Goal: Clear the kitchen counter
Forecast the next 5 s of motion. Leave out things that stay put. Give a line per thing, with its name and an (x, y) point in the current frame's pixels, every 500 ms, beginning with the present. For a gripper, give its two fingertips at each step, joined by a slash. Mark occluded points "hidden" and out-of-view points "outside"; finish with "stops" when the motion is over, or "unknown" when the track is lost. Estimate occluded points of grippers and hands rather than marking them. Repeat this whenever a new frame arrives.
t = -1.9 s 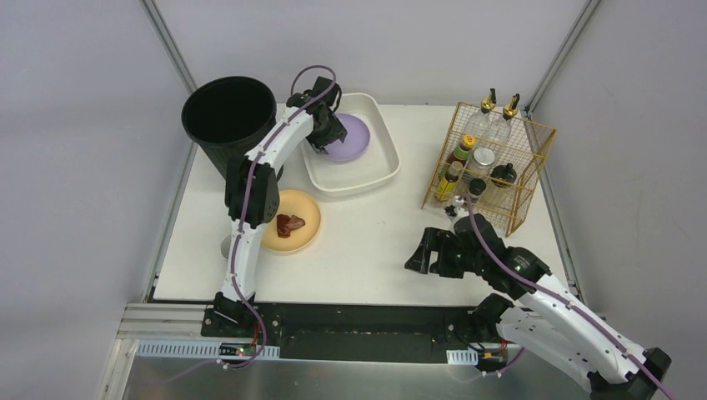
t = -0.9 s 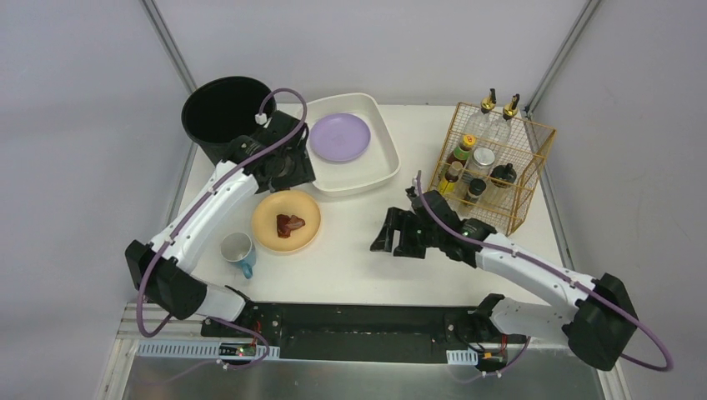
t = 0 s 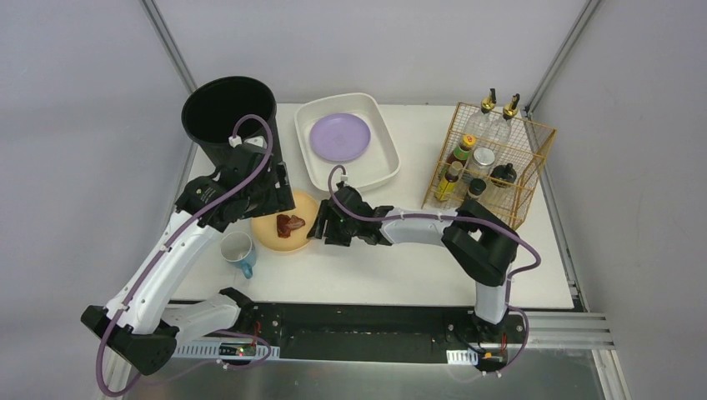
orange plate: (286, 221) (286, 221) (284, 224) (300, 233) (318, 239) (333, 243) (336, 240) (343, 241) (349, 241) (349, 228) (354, 204)
brown meat scraps: (289, 225) (289, 225) (288, 229) (306, 242) (325, 250) (342, 255) (345, 252) (352, 253) (358, 252) (360, 238) (365, 215)
robot's left gripper: (263, 206)/(292, 201) (261, 208)/(290, 203) (259, 210)/(288, 206) (261, 211)/(289, 207) (274, 223)/(303, 220) (289, 235)/(316, 231) (297, 235)/(317, 230) (307, 234)/(314, 232) (316, 236)/(316, 235) (315, 231)/(316, 231) (318, 206)/(319, 206)
robot's right gripper: (308, 235)/(324, 240) (311, 232)/(319, 235) (314, 231)/(317, 233) (331, 237)/(331, 237) (356, 241)/(356, 241) (370, 245)/(370, 245) (373, 238)/(373, 238) (381, 241)/(381, 241) (388, 239)/(388, 239) (388, 234)/(395, 236) (396, 216)/(410, 220)

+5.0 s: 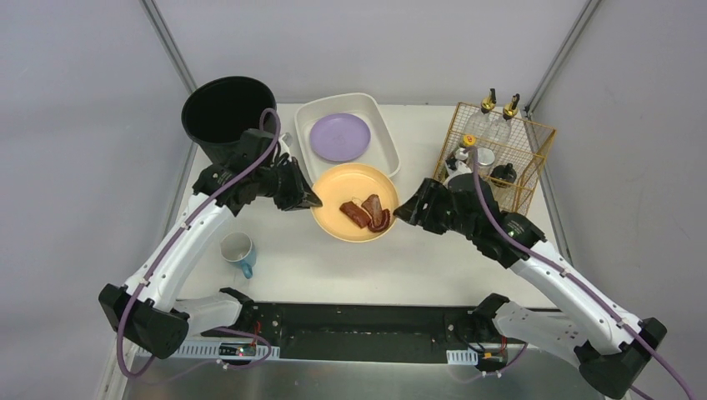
orange plate: (355, 202) (337, 154) (326, 142) (279, 91) (228, 88) (210, 95) (215, 93) (222, 69) (243, 53) (297, 71) (351, 98)
brown meat scraps: (366, 213) (350, 147) (338, 134) (290, 83) (245, 90) (224, 103) (233, 113) hidden hidden hidden hidden
robot's left gripper: (318, 200)/(319, 200) (304, 162)/(304, 162) (293, 152)/(294, 151) (250, 105)/(251, 104) (190, 98)/(191, 98) (154, 109)/(155, 109) (173, 91)/(174, 91) (213, 56)/(214, 57) (221, 44)/(222, 44) (262, 69)/(263, 69) (314, 93)/(316, 93)
robot's right gripper: (397, 212)/(411, 217) (411, 221)/(427, 227) (410, 222)/(427, 228) (407, 227)/(424, 232) (407, 229)/(424, 235) (405, 233)/(422, 238) (407, 237)/(424, 242) (410, 241)/(426, 245) stops

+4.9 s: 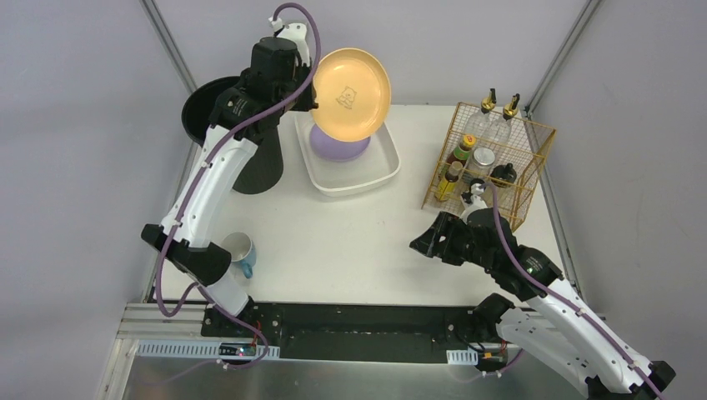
orange plate: (350, 95) (358, 118) (349, 124) (342, 126) (344, 134) stops
robot's left gripper: (311, 91)/(312, 91) (327, 118)/(328, 118) (323, 131)/(324, 131) (319, 136)/(320, 135) (311, 140)/(323, 131) (312, 129)/(328, 120) (298, 136)/(319, 131) (259, 187)/(285, 181) (242, 236)/(269, 229) (236, 250)/(262, 243) (240, 247)/(265, 240)
robot's right gripper: (412, 244)/(428, 249) (411, 245)/(428, 250) (410, 248)/(427, 253) (411, 248)/(428, 254) (411, 249)/(428, 255) (408, 251)/(426, 257) (401, 249)/(422, 254) (394, 247)/(415, 252) stops

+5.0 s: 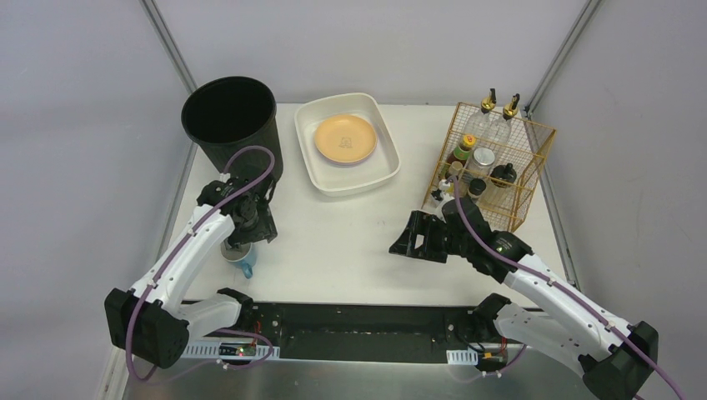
blue mug: (239, 252) (242, 251) (244, 250) (253, 246) (280, 212) (309, 166) (328, 151) (344, 157) (355, 167) (360, 170) (360, 170)
robot's left gripper: (240, 246)/(265, 240) (247, 243)/(266, 238) (258, 243)/(261, 242) (263, 241)/(264, 241) (294, 208)/(295, 207) (323, 152)/(324, 152) (342, 146)/(342, 146) (357, 157)/(358, 157) (369, 169)/(370, 169) (371, 171)/(375, 175) (372, 171)/(380, 179)
robot's right gripper: (390, 250)/(412, 254) (390, 251)/(411, 255) (389, 250)/(410, 255) (389, 250)/(410, 255) (389, 250)/(410, 255) (392, 250)/(412, 254) (396, 255)/(416, 259) (399, 257)/(419, 262) stops

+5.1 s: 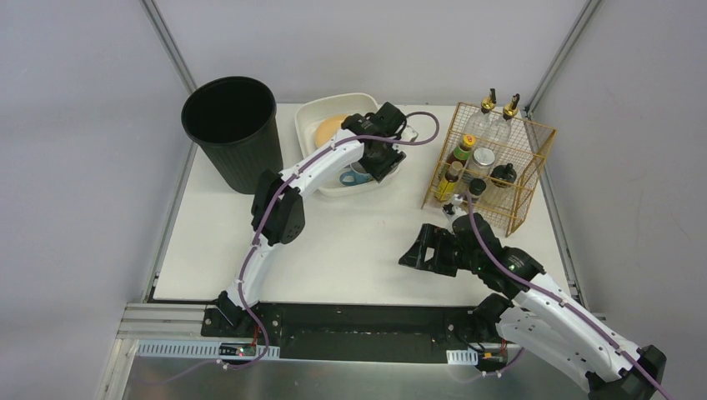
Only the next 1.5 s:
robot's left gripper: (371, 170)/(380, 180) (367, 154)/(382, 169) (344, 149)/(371, 172) (309, 164)/(342, 182)
robot's right gripper: (400, 261)/(422, 266) (403, 255)/(429, 259) (407, 241)/(436, 243) (419, 213)/(452, 217)

